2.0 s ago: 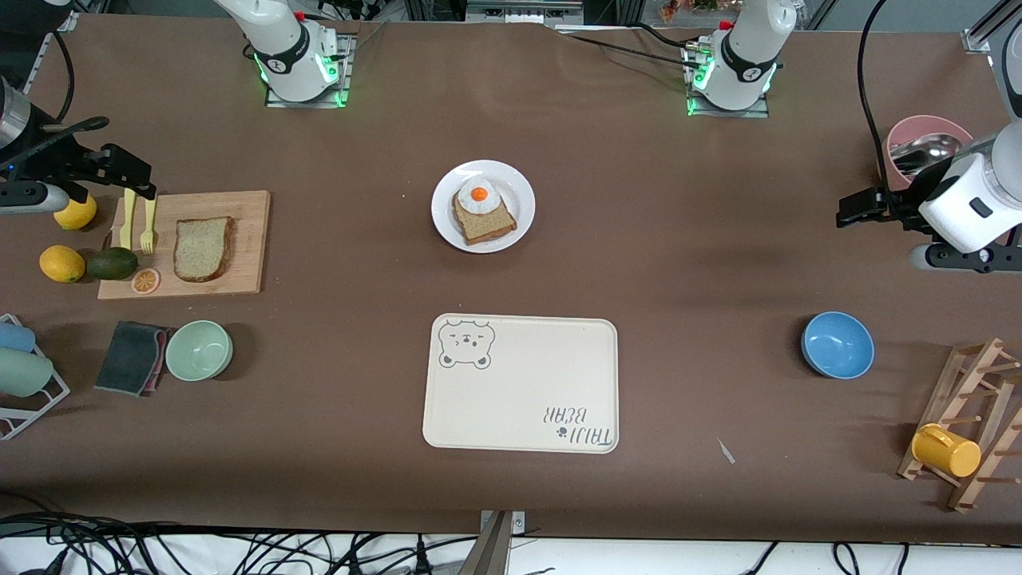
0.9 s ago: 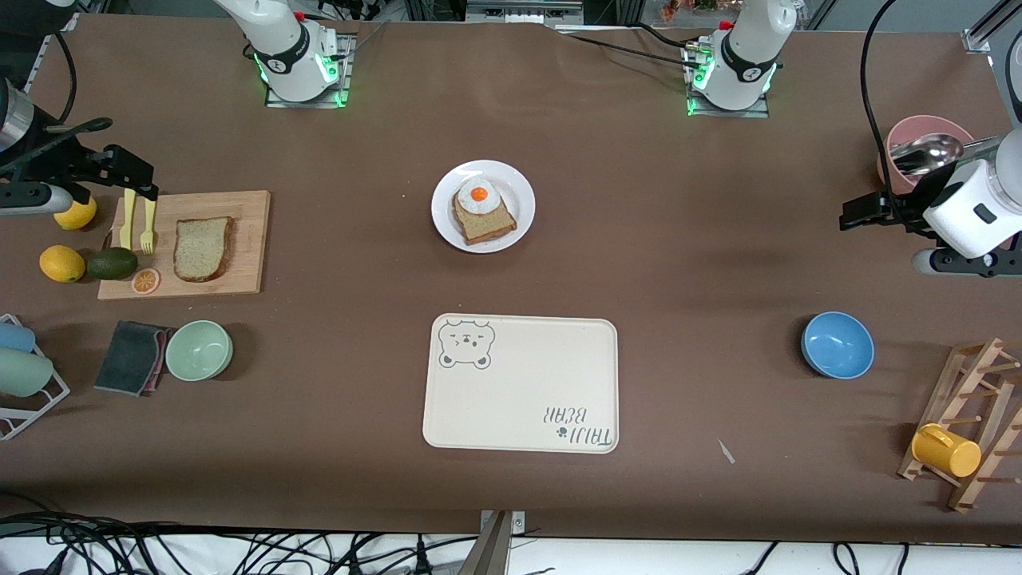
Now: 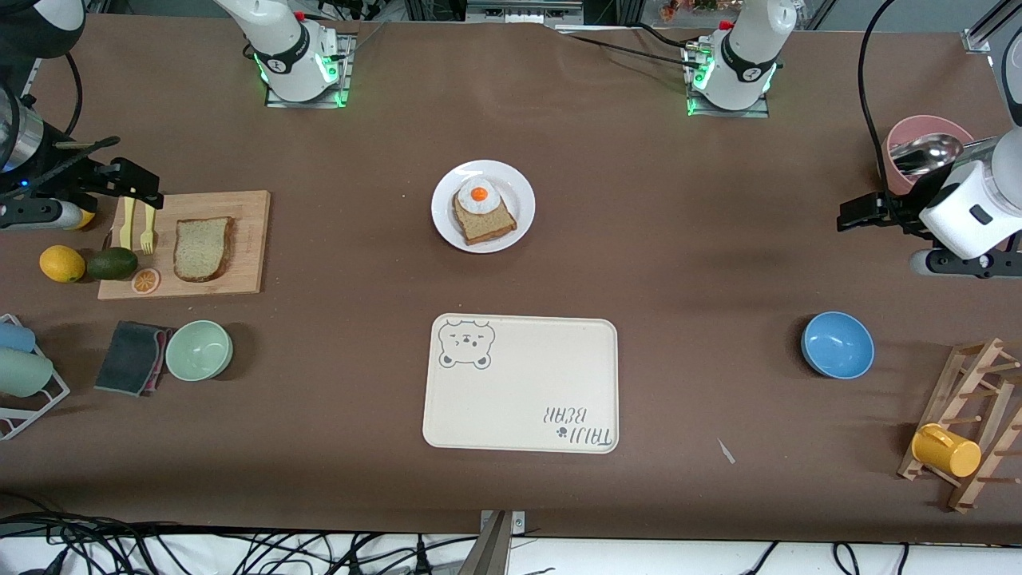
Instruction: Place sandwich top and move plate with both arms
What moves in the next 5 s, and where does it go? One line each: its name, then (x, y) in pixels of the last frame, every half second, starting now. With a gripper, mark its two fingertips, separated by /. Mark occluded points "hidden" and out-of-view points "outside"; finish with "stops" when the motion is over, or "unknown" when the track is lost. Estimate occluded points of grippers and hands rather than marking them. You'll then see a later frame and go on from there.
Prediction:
robot's left gripper: (841, 224)/(901, 227) (863, 224)/(925, 225) (863, 220)/(926, 222) (864, 215)/(926, 216) (865, 214)/(926, 214) (863, 218)/(924, 219) (872, 212)/(935, 212) (889, 201)/(954, 200) (889, 203)/(955, 202) (887, 202)/(952, 202) (879, 202)/(944, 202)
robot's right gripper: (98, 207)/(159, 204) (100, 209)/(160, 206) (106, 212)/(165, 209) (130, 220)/(186, 217) (158, 236)/(211, 234) (183, 249)/(231, 247) (193, 256)/(234, 254) (208, 255)/(228, 254) (215, 255)/(219, 254) (199, 253)/(203, 253) (206, 244)/(210, 244)

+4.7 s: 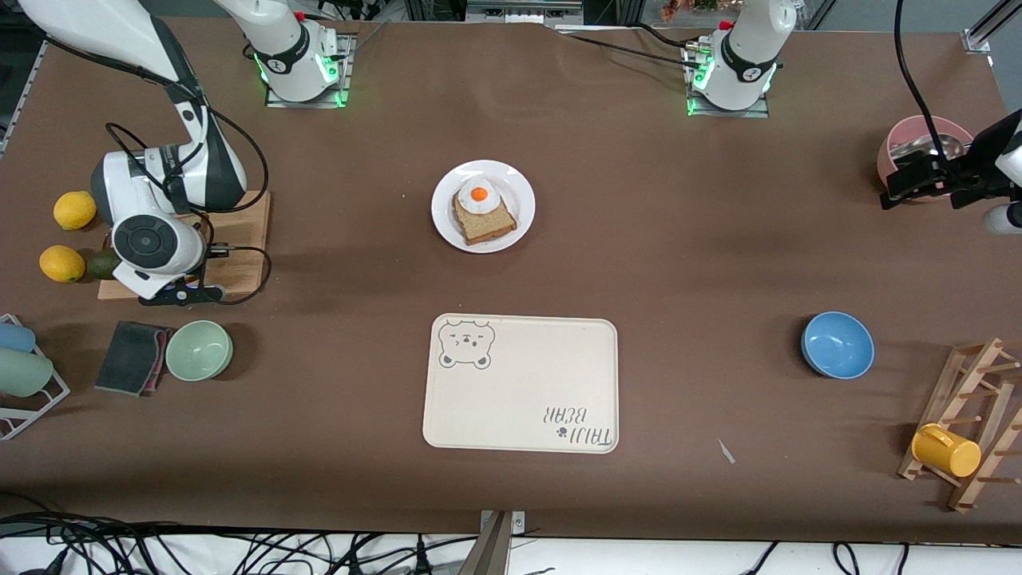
robot's left gripper: (884, 202)/(950, 202) (879, 202)/(944, 203) (879, 202)/(944, 203) (879, 202)/(944, 203) (878, 202)/(943, 203) (878, 202)/(943, 203) (877, 202)/(943, 203) (877, 202)/(942, 203) (869, 201)/(935, 203) (827, 195)/(892, 201) (804, 219)/(865, 225)
robot's right gripper: (195, 253)/(198, 253) (229, 239)/(232, 239) (340, 213)/(344, 214) (440, 198)/(443, 199) (486, 198)/(488, 200) (493, 204)/(496, 206) (484, 212)/(516, 223) (428, 247)/(474, 252) (312, 260)/(364, 255) (180, 226)/(240, 223) (109, 182)/(170, 178)

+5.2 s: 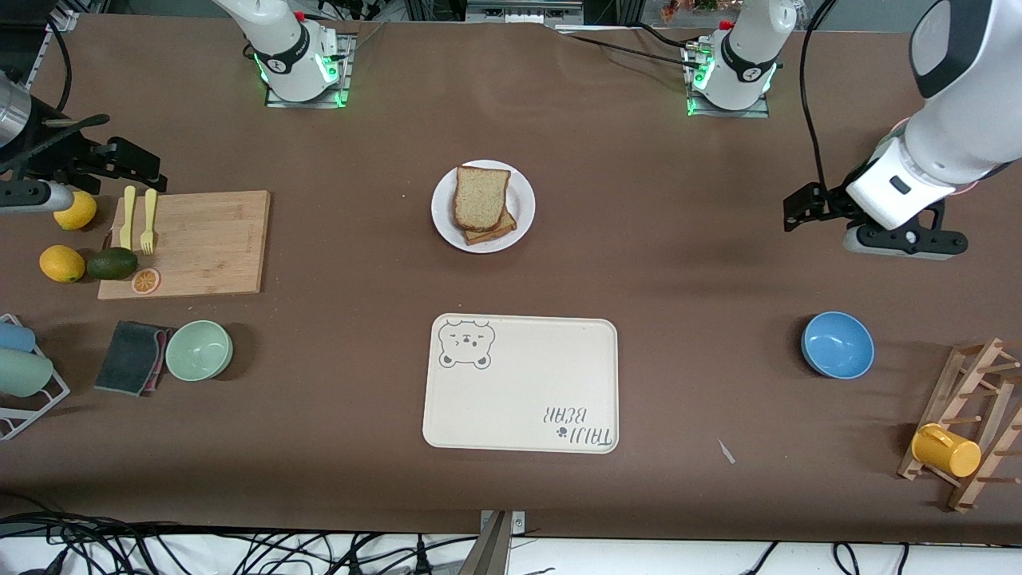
robot's left gripper: (787, 226)/(845, 232) (757, 236)/(810, 243) (731, 246)/(780, 254) (684, 259)/(727, 265) (629, 251)/(666, 254) (583, 244)/(618, 247) (554, 238)/(580, 242) (518, 217)/(539, 228) (513, 212)/(534, 226) (505, 199)/(526, 214) (507, 201)/(524, 212)

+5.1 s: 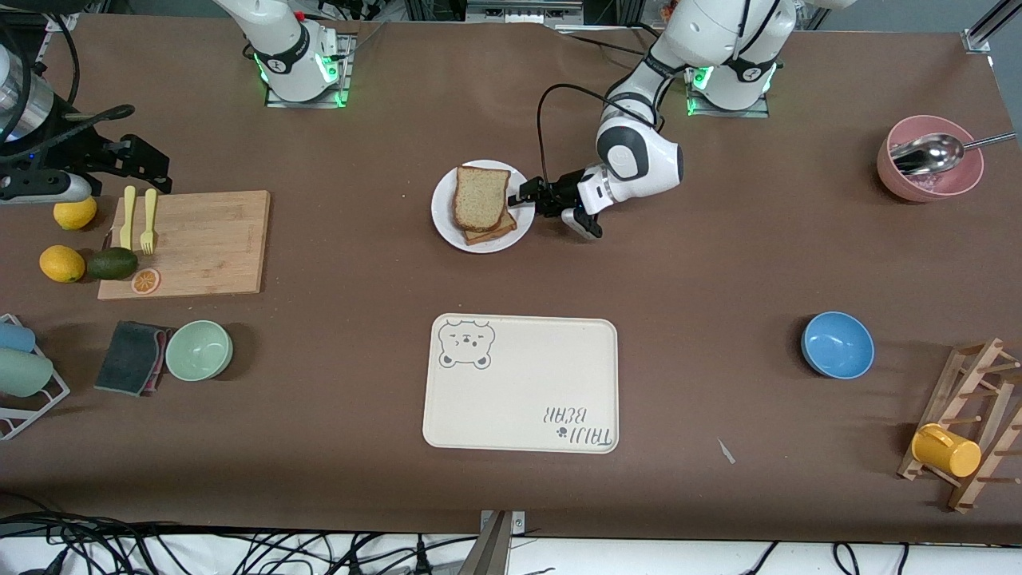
plain bread slice: (481, 198) (481, 198) (481, 198) (481, 198) (481, 198) (481, 199) (486, 220) (492, 240) (498, 263) (513, 326) (521, 362)
white round plate: (482, 206) (482, 206) (482, 206) (482, 206) (482, 206) (483, 207) (489, 227) (494, 247) (501, 269) (519, 332) (527, 367)
bread slice with fried egg: (484, 214) (484, 214) (484, 214) (484, 214) (484, 214) (484, 215) (491, 236) (498, 257) (506, 281) (524, 345) (532, 381)
robot's left gripper: (508, 202)/(522, 211) (512, 202)/(522, 209) (517, 203)/(522, 207) (518, 204)/(521, 206) (518, 204)/(520, 205) (518, 204)/(519, 205) (521, 207)/(522, 207) (530, 222)/(532, 223) (537, 257)/(538, 257) (557, 313)/(558, 313) (557, 349)/(558, 349)

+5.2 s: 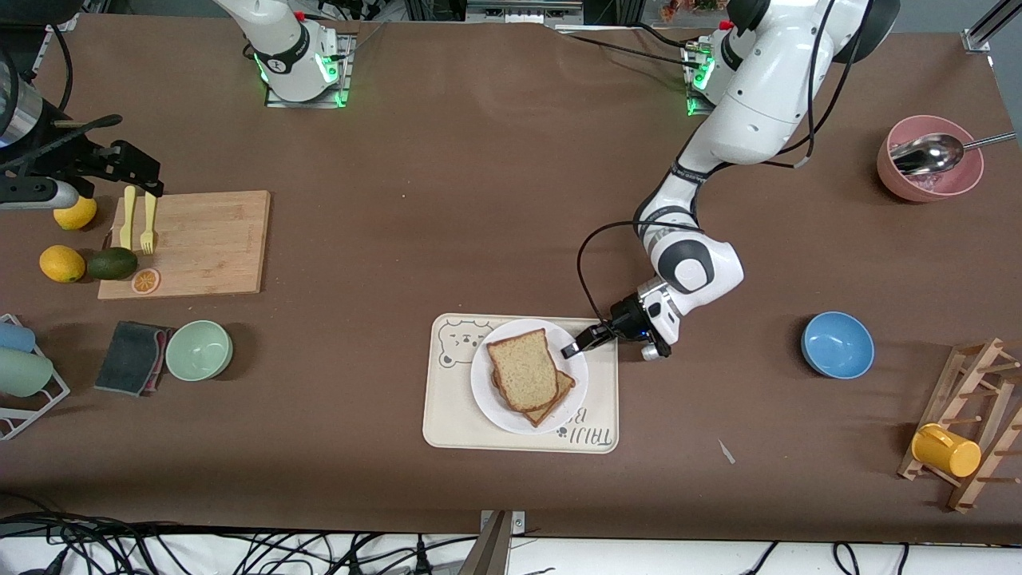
robot's left gripper: (561, 355)/(562, 355) (565, 365)/(566, 365) (561, 368)/(567, 367) (567, 366)/(585, 370) (604, 352)/(629, 366) (682, 310)/(715, 333) (732, 253)/(777, 273) (776, 204)/(832, 217) (815, 181)/(877, 187) (850, 176)/(917, 178) (843, 191)/(909, 194)

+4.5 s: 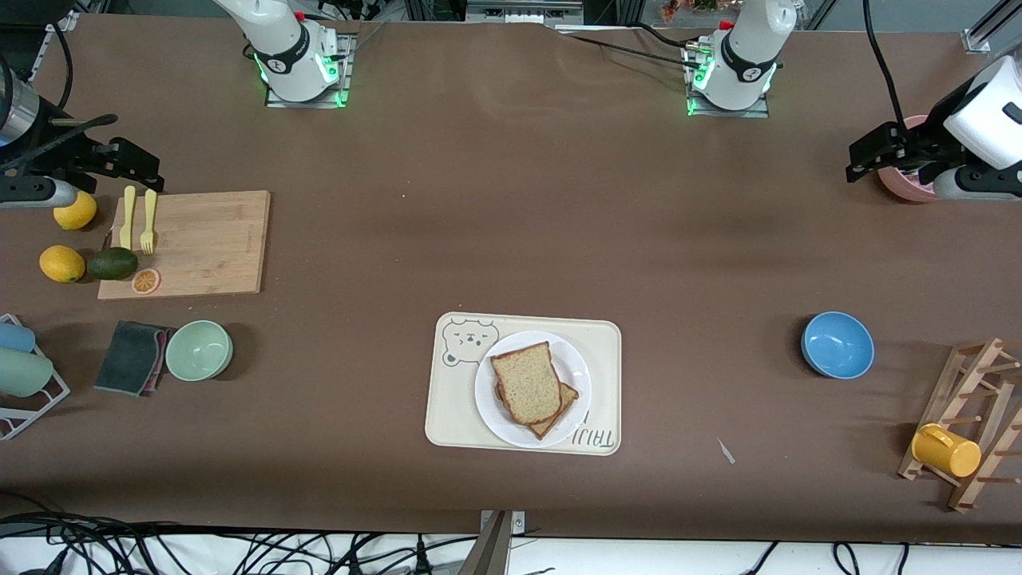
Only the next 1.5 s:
robot's left gripper: (850, 175)/(917, 178) (843, 191)/(909, 194) stops

